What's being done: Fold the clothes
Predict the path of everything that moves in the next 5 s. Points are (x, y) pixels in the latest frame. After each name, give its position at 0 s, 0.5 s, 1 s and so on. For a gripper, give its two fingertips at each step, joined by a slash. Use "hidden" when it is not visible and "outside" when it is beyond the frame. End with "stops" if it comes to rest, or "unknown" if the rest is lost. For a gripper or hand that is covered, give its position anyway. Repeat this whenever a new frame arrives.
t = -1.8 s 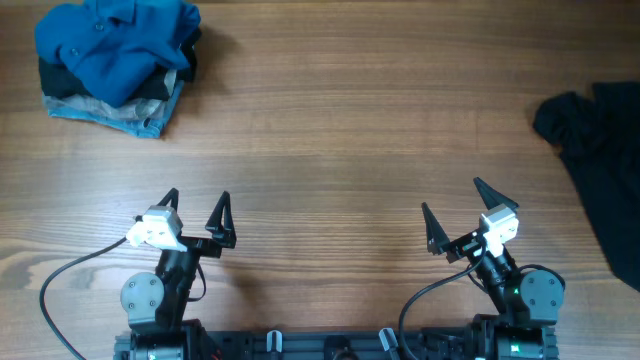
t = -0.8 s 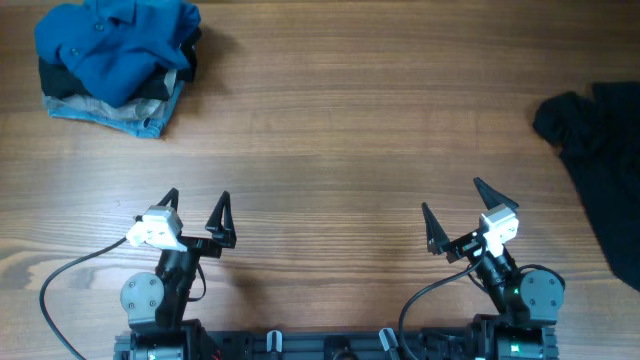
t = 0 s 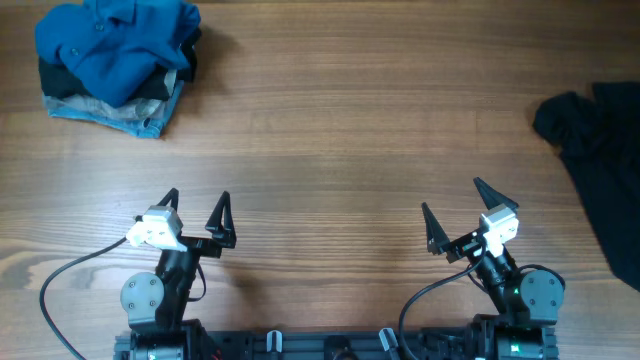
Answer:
black t-shirt: (615, 165) (615, 165) (615, 165) (615, 165) (614, 165) (613, 165) (557, 150) (454, 144) (410, 146) (410, 146) (423, 151)
robot's left gripper: (175, 190)/(223, 193) (177, 181)/(227, 192) (164, 158)/(213, 153) (167, 137)/(214, 120) (168, 137)/(214, 120) (168, 137)/(214, 121) (167, 133)/(213, 117) (153, 118)/(203, 103) (152, 116)/(202, 101) (162, 123)/(209, 107) (164, 127)/(211, 110)
robot's right gripper: (424, 204)/(474, 180) (423, 206)/(469, 179) (433, 170)/(477, 158) (438, 121)/(478, 130) (555, 109)/(582, 144) (550, 123)/(566, 140) (471, 86)/(471, 87) (300, 180)/(318, 173) (485, 145)/(518, 174) (491, 181)/(519, 213) (502, 203)/(507, 208)

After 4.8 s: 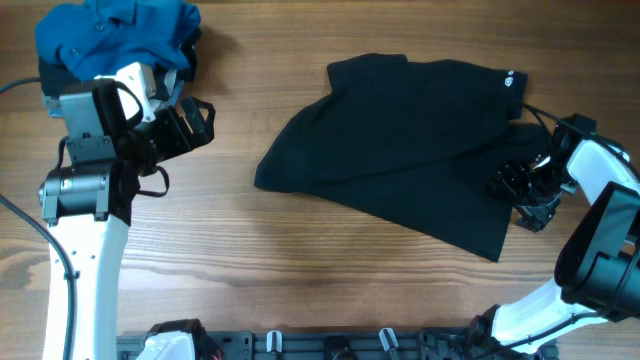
black t-shirt: (410, 146) (442, 158) (468, 168) (468, 168) (468, 168) (451, 169) (384, 173) (372, 175) (381, 172) (401, 167) (411, 166)
robot's left gripper: (164, 126)/(210, 110) (165, 127)/(211, 110) (231, 132)/(276, 125) (318, 149)/(354, 159) (339, 162)/(357, 168) (317, 163)/(317, 163) (222, 160)/(222, 160) (201, 138)/(230, 132) (214, 134)/(242, 128) (248, 124)/(284, 125) (288, 131)/(307, 135)
robot's right gripper: (487, 192)/(515, 222) (532, 223)/(532, 224) outside (578, 152)/(589, 174) (554, 143)/(565, 163) (553, 147)/(564, 167) (550, 160)/(563, 181) (515, 198)/(533, 224) (514, 193)/(514, 194) (623, 104)/(635, 139) (558, 170)/(570, 201)

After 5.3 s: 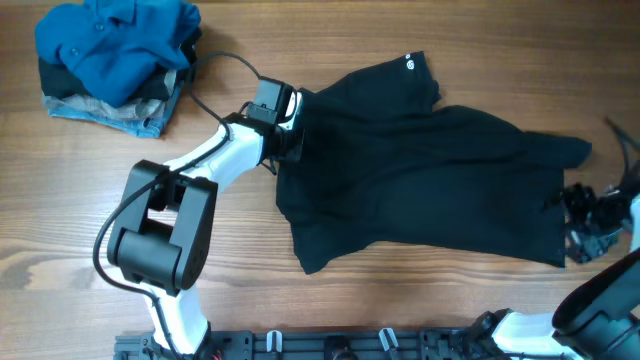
black t-shirt: (411, 166) (409, 166) (424, 177) (450, 194) (435, 192) (420, 190) (352, 180) (356, 182) (374, 191) (385, 193) (378, 194)
robot's left gripper: (288, 143)/(296, 145) (280, 145)/(290, 146) (257, 140)/(275, 141) (269, 135)/(293, 136) (323, 147)/(343, 154) (299, 157)/(299, 157) (216, 146)/(221, 145) (228, 151)/(243, 148) (230, 164)/(246, 161) (245, 189)/(262, 187) (258, 219)/(262, 218)
robot's right gripper: (542, 211)/(562, 248) (539, 247)/(552, 273) (568, 273)/(568, 274) outside (595, 176)/(604, 207) (563, 156)/(575, 181) (527, 165)/(547, 190) (488, 228)/(510, 257) (560, 263)/(564, 273) (564, 194)/(575, 224) (503, 152)/(521, 172)

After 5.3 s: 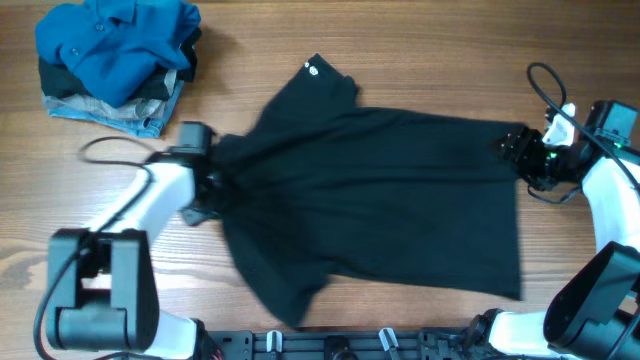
black t-shirt: (358, 194) (338, 195) (319, 195) (319, 195) (319, 195) (319, 194) (365, 172) (378, 167) (380, 170) (400, 179) (420, 187)
robot's left gripper: (216, 210)/(216, 210) (174, 191)/(190, 183) (183, 193)/(200, 186) (175, 178)/(195, 170) (175, 178)/(194, 170) (176, 178)/(195, 169) (187, 165)/(206, 156) (215, 161)/(235, 155) (220, 161)/(241, 156) (219, 139)/(246, 133) (292, 165)/(293, 166)
robot's right gripper: (488, 144)/(510, 163) (471, 111)/(499, 126) (466, 120)/(482, 128) (448, 119)/(472, 130) (468, 135)/(494, 148) (460, 139)/(461, 139) (502, 50)/(526, 62) (510, 138)/(522, 149) (498, 213)/(499, 213) (551, 233)/(561, 252) (575, 175)/(587, 201)

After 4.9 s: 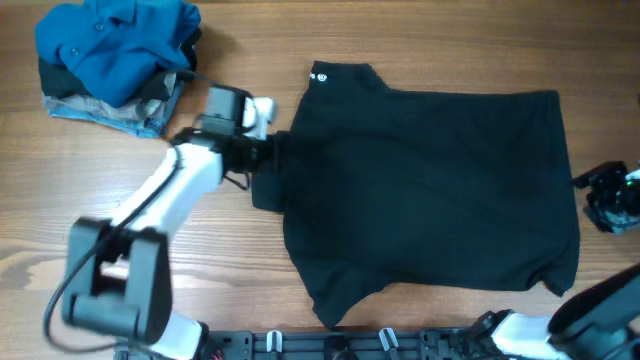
black t-shirt: (420, 187) (398, 182) (344, 168) (358, 170) (372, 171) stops
robot's left gripper: (278, 157)/(287, 158) (266, 145)/(268, 145) (214, 139)/(223, 137) (203, 134)/(228, 128) (205, 179)/(233, 170) (230, 249)/(259, 237) (239, 262)/(260, 250) (250, 251)/(250, 251) (246, 251)/(253, 248) (255, 255)/(265, 251) (251, 299)/(285, 286)
robot's right gripper: (574, 180)/(587, 206) (540, 165)/(555, 187) (501, 176)/(510, 183) (485, 183)/(486, 183) (505, 170)/(517, 183) (502, 180)/(519, 200) (510, 197)/(534, 227) (513, 233)/(535, 269) (512, 266)/(517, 276) (518, 254)/(519, 255) (518, 251)/(519, 252)

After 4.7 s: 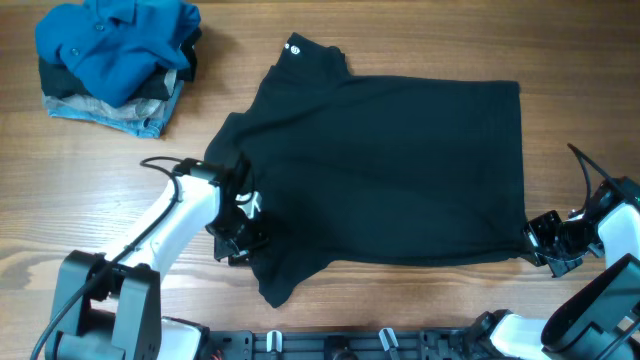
black t-shirt: (369, 171) (369, 171) (369, 170) (366, 172) (373, 157) (378, 145) stops
robot's left gripper: (260, 264)/(275, 259) (254, 307)/(285, 291) (277, 287)/(278, 286) (278, 272)/(278, 272) (269, 215)/(269, 215) (268, 166)/(268, 166) (262, 159)/(262, 159) (257, 160)/(263, 156) (258, 169)/(267, 165) (271, 188)/(272, 188) (280, 158)/(280, 158)
robot's right gripper: (518, 251)/(519, 252) (518, 250)/(519, 251) (519, 249)/(519, 250) (508, 234)/(508, 234) (517, 220)/(517, 220) (523, 209)/(523, 209) (524, 184)/(527, 191) (516, 172)/(523, 186) (507, 185)/(515, 201) (507, 194)/(515, 209) (508, 194)/(516, 208)

